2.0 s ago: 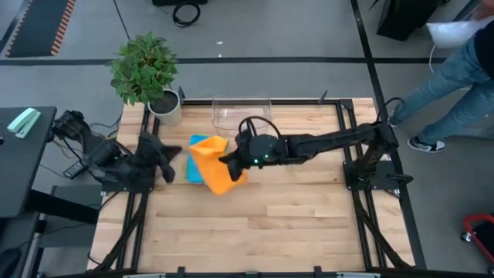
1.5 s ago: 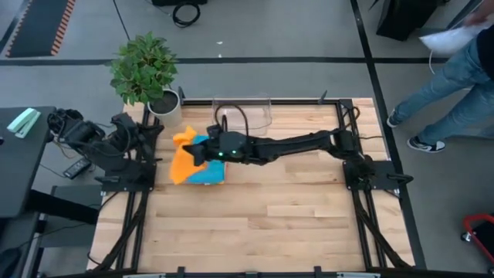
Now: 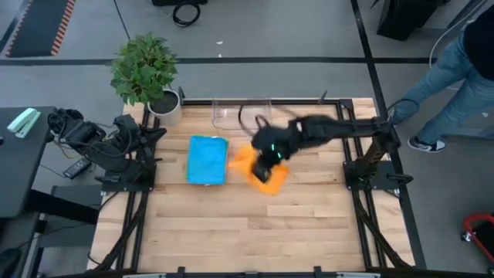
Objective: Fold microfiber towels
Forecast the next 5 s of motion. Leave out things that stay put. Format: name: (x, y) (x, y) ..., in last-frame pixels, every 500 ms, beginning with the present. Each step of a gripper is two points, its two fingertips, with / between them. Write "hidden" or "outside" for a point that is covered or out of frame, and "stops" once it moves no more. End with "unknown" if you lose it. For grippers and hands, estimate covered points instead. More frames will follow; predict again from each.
orange microfiber towel: (260, 169) (270, 206) (266, 201) (265, 198) (265, 198) (265, 197) stops
robot's left gripper: (167, 130)/(168, 131) (170, 132)/(170, 132) (195, 166)/(195, 168) (216, 192)/(216, 194) (223, 209)/(223, 209) (224, 209)/(224, 209) (236, 217)/(233, 221) (244, 204)/(239, 212) (242, 204)/(241, 206) stops
robot's right gripper: (252, 165)/(253, 165) (268, 214)/(268, 214) (269, 193)/(269, 192) (267, 178)/(272, 171) (269, 199)/(269, 198) (252, 178)/(252, 178) (273, 204)/(273, 204) (282, 217)/(284, 211) (283, 227)/(283, 219) (280, 219)/(281, 210) (282, 215)/(283, 211)

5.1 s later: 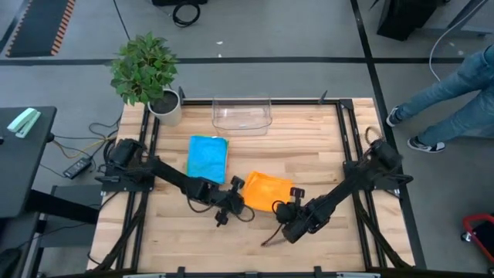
orange microfiber towel: (266, 193) (266, 205) (240, 186) (232, 170) (227, 157) (223, 155) (223, 155) (233, 154) (219, 157) (210, 158) (210, 160)
robot's left gripper: (243, 202)/(243, 203) (241, 189)/(241, 190) (224, 170)/(224, 170) (219, 136)/(219, 136) (230, 132)/(230, 132) (218, 127)/(218, 127) (219, 125)/(219, 126) (232, 126)/(232, 127) (215, 131)/(215, 131) (207, 132)/(207, 132) (200, 135)/(200, 136)
robot's right gripper: (285, 211)/(285, 210) (287, 202)/(287, 202) (257, 191)/(257, 191) (214, 182)/(214, 182) (228, 166)/(228, 166) (214, 168)/(214, 168) (214, 168)/(214, 168) (235, 166)/(235, 166) (212, 172)/(212, 171) (204, 170)/(204, 170) (201, 172)/(203, 165)

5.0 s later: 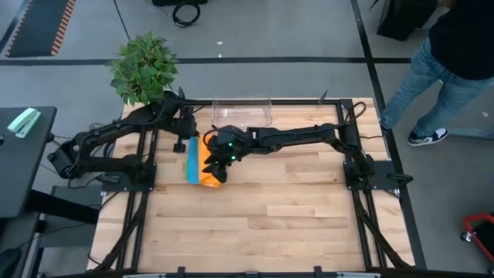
robot's left gripper: (200, 135)/(200, 136) (196, 130)/(195, 137) (195, 125)/(193, 138) (210, 141)/(207, 154) (216, 151)/(216, 151) (207, 156)/(207, 156) (195, 156)/(195, 156) (183, 151)/(186, 153) (177, 143)/(185, 150) stops
robot's right gripper: (201, 172)/(203, 165) (210, 166)/(213, 158) (218, 153)/(223, 148) (229, 155)/(229, 154) (247, 154)/(248, 154) (263, 149)/(263, 149) (250, 154)/(250, 154) (220, 160)/(225, 158) stops

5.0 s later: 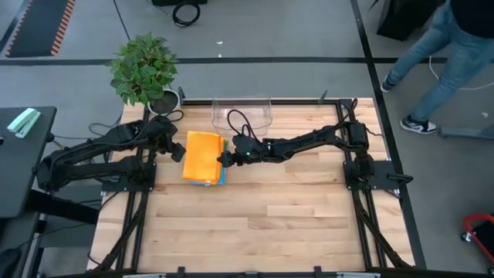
robot's left gripper: (178, 147)/(186, 152) (179, 145)/(186, 150) (180, 143)/(187, 148) (180, 144)/(187, 148) (179, 145)/(186, 149) (179, 145)/(186, 149) (179, 145)/(187, 149) (177, 147)/(187, 151) (184, 154)/(195, 158) (186, 159)/(197, 162) (188, 160)/(198, 163)
robot's right gripper: (217, 159)/(225, 158) (217, 155)/(224, 154) (217, 150)/(224, 149) (212, 151)/(219, 150) (214, 152)/(217, 151) (217, 152)/(218, 152) (216, 152)/(219, 151) (221, 152)/(232, 149) (219, 159)/(232, 158) (216, 167)/(228, 166) (214, 166)/(226, 165)

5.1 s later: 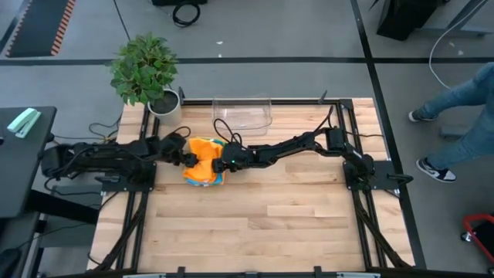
orange microfiber towel: (205, 161) (206, 160) (208, 160) (210, 160) (217, 151) (233, 120) (248, 103) (244, 103) (245, 109) (246, 115) (249, 120)
blue-topped towel stack: (206, 162) (208, 162) (210, 162) (211, 161) (219, 153) (235, 124) (251, 105) (247, 104) (248, 111) (249, 118) (251, 123)
clear plastic bin: (242, 117) (242, 117) (242, 117) (242, 117) (242, 117) (242, 117) (242, 117) (242, 117) (242, 122) (242, 127) (242, 131)
robot's left gripper: (188, 161)/(198, 163) (191, 162)/(199, 164) (197, 162)/(199, 163) (205, 163)/(207, 163) (211, 152)/(213, 153) (227, 124)/(230, 125) (240, 111)/(242, 110) (236, 108)/(238, 108) (231, 119)/(234, 119) (230, 131)/(233, 132) (237, 126)/(240, 127)
robot's right gripper: (214, 165)/(225, 164) (215, 165)/(224, 164) (219, 165)/(221, 165) (221, 160)/(222, 160) (227, 154)/(229, 153) (242, 127)/(244, 126) (257, 107)/(258, 106) (254, 102)/(256, 101) (253, 116)/(254, 115) (256, 131)/(257, 130) (259, 122)/(261, 121)

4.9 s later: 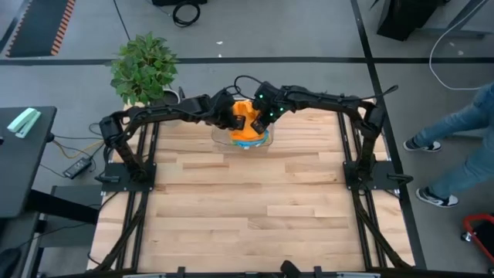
orange microfiber towel: (246, 120) (252, 117) (249, 122) (243, 124) (238, 125) (239, 125) (239, 125) (240, 125) (241, 125) (237, 124) (232, 124)
blue-topped towel stack: (249, 124) (253, 120) (250, 122) (246, 124) (242, 126) (242, 126) (242, 126) (243, 127) (244, 126) (239, 125) (234, 125)
robot's left gripper: (235, 127)/(238, 128) (239, 127)/(242, 127) (227, 133)/(238, 134) (213, 111)/(225, 112) (208, 106)/(220, 109) (217, 111)/(224, 123) (226, 114)/(229, 127) (229, 109)/(233, 121) (232, 109)/(235, 117) (229, 113)/(230, 114) (222, 114)/(223, 115)
robot's right gripper: (258, 124)/(259, 123) (258, 115)/(259, 113) (253, 116)/(253, 114) (249, 124)/(249, 122) (246, 125)/(248, 115) (257, 112)/(260, 100) (287, 123)/(293, 112) (293, 133)/(299, 123) (292, 132)/(298, 122) (260, 139)/(260, 139) (246, 133)/(246, 133)

